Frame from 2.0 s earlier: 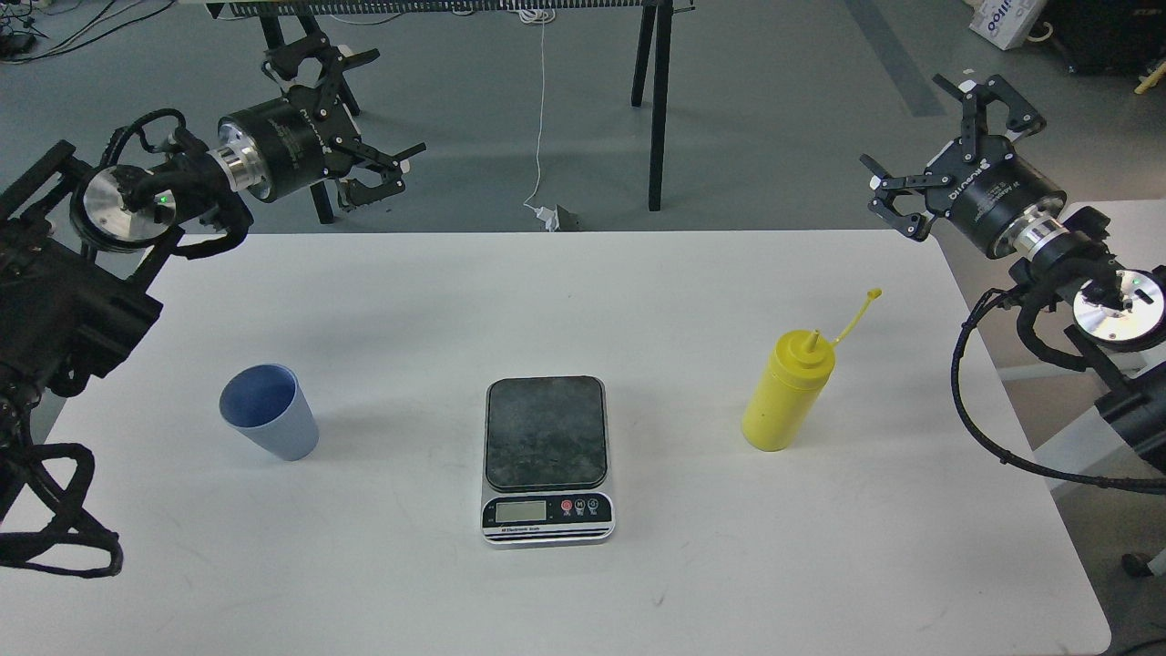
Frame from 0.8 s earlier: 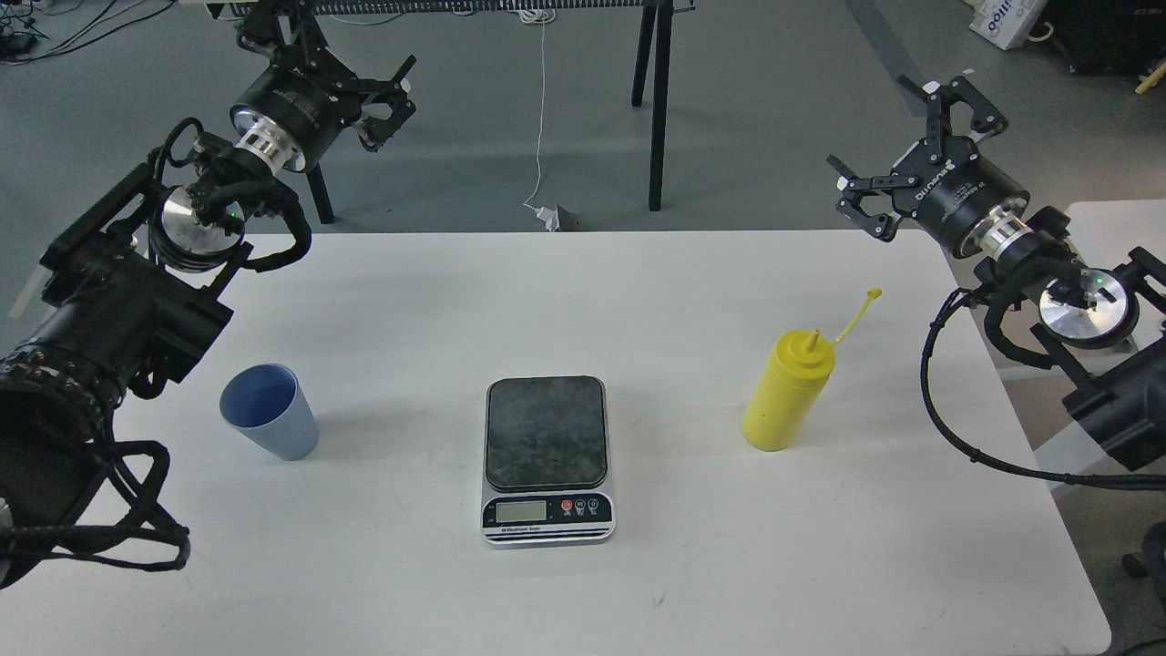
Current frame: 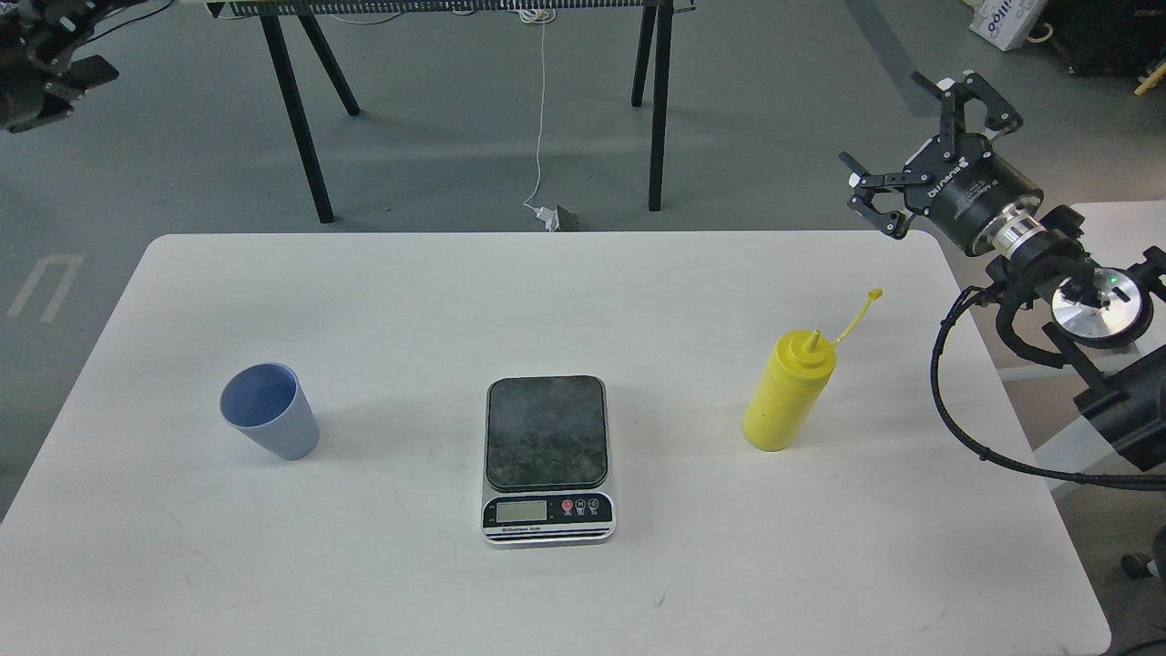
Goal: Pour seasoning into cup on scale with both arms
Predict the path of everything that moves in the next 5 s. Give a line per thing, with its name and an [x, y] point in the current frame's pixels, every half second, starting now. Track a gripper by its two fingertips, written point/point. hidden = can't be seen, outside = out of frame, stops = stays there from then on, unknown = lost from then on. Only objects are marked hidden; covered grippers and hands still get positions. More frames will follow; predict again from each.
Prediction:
robot's left gripper: outside/[105, 53] [277, 214]/[210, 227] [147, 47]/[135, 121] outside outside outside [349, 85]/[296, 94] [329, 270]/[272, 244] [296, 345]/[239, 322] [279, 385]/[220, 364] [291, 390]/[234, 370]
robot's right gripper: [919, 77]/[851, 148] [941, 78]/[872, 150] [949, 89]/[880, 160] [939, 90]/[871, 161] [927, 91]/[860, 161] [920, 97]/[853, 166] [916, 94]/[851, 164] [915, 108]/[851, 178] [919, 111]/[854, 180] [916, 123]/[853, 191] [915, 124]/[852, 192]

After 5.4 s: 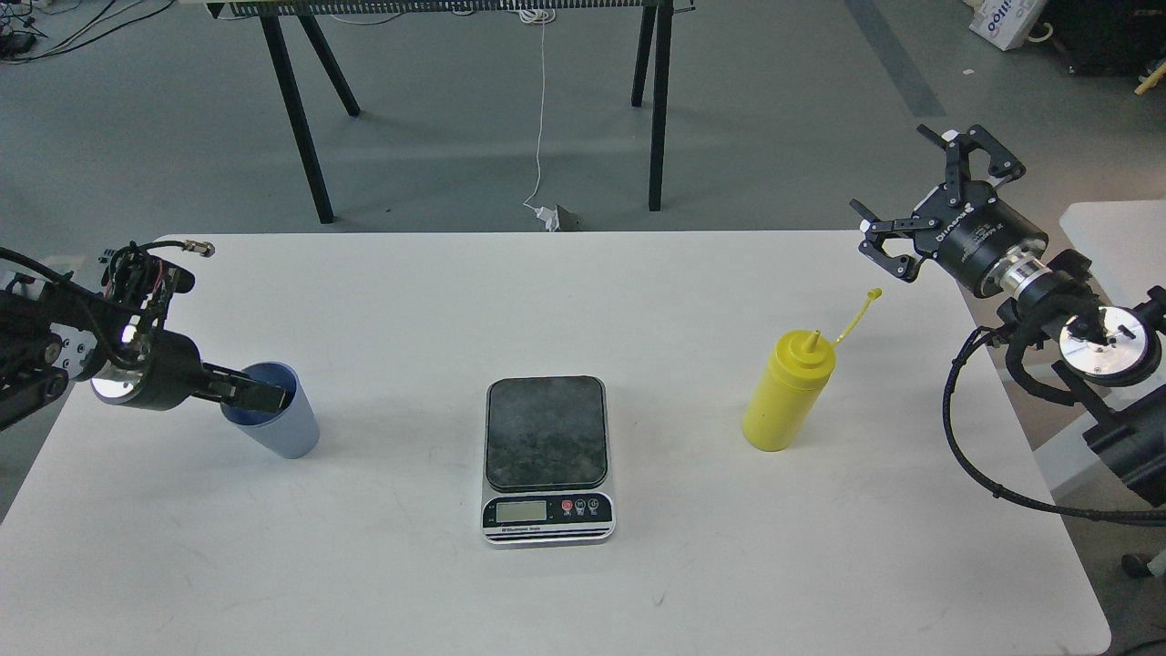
blue ribbed cup: [270, 412] [271, 410] [274, 410] [352, 290] [532, 248] [563, 342] [545, 372] [531, 381] [531, 384] [535, 379] [543, 381]
robot's left gripper: [291, 405]/[243, 388] [274, 415]/[240, 402] [268, 402]/[263, 400] [269, 365]/[269, 365] [525, 241]/[525, 241] [564, 343]/[564, 343] [527, 354]/[527, 354] [516, 367]/[516, 367] [518, 372]/[510, 368] [520, 374]/[492, 359] [523, 295]/[473, 281]

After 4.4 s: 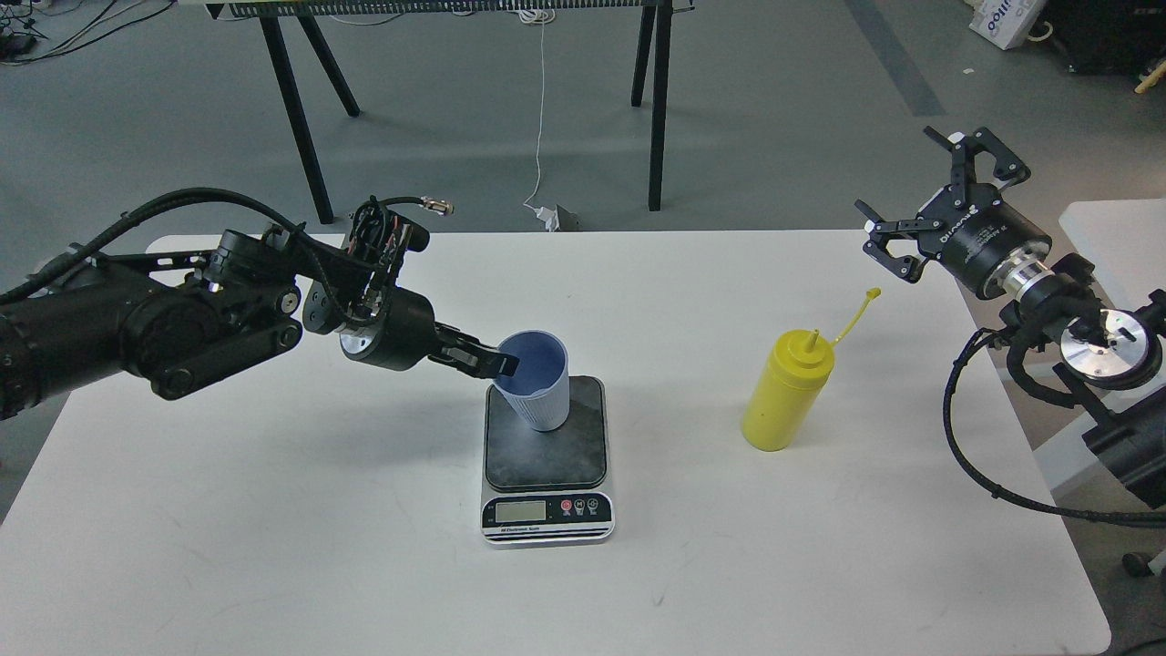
yellow squeeze bottle: [789, 388] [789, 388] [789, 388] [789, 388] [789, 388] [789, 388] [789, 388] [787, 381] [766, 259] [662, 166] [566, 160]
robot's left gripper: [521, 375]/[496, 361] [523, 314]/[474, 297] outside outside outside outside outside outside outside outside outside/[75, 84]
robot's right gripper: [931, 131]/[866, 197] [925, 137]/[862, 204] [961, 99]/[896, 174] [1022, 382]/[964, 436] [919, 420]/[866, 465] [865, 392]/[815, 440] [826, 384]/[778, 433] [794, 372]/[764, 403] [761, 313]/[756, 319] [664, 102]/[663, 112] [562, 139]/[567, 146]

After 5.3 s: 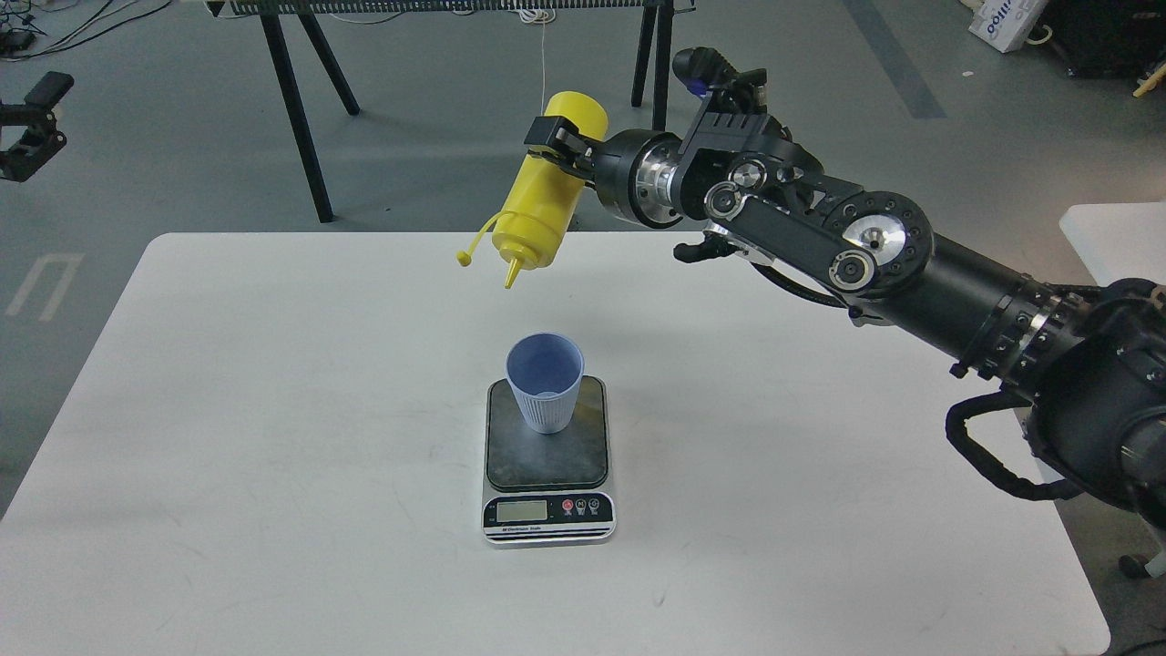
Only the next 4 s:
yellow squeeze bottle: [548, 184] [567, 222] [569, 165] [679, 33] [903, 140] [860, 357] [811, 403] [802, 403] [802, 403]
robot's left gripper: outside/[60, 75] outside/[56, 67] outside/[57, 66] outside outside outside outside outside outside
robot's right gripper: [551, 156]/[558, 160] [566, 200]/[574, 202] [552, 177]/[560, 180] outside [917, 213]/[908, 219] [834, 369]/[826, 372] [793, 408]/[773, 418] [834, 404]/[774, 439] [909, 480]/[843, 528]

